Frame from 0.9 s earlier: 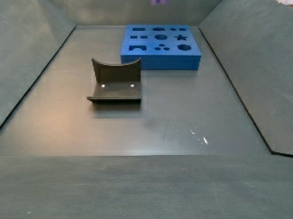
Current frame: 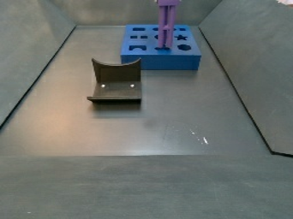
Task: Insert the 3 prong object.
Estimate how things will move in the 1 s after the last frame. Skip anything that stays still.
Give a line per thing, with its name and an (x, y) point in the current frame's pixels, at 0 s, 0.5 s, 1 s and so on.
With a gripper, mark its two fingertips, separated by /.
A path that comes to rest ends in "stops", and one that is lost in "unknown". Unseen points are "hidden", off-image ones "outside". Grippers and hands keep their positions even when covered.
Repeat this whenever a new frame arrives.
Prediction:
purple three-prong object: (167, 20) (163, 22) (163, 28)
robot gripper: (156, 1)/(180, 1) (152, 10)/(176, 9) (152, 25)/(175, 24)

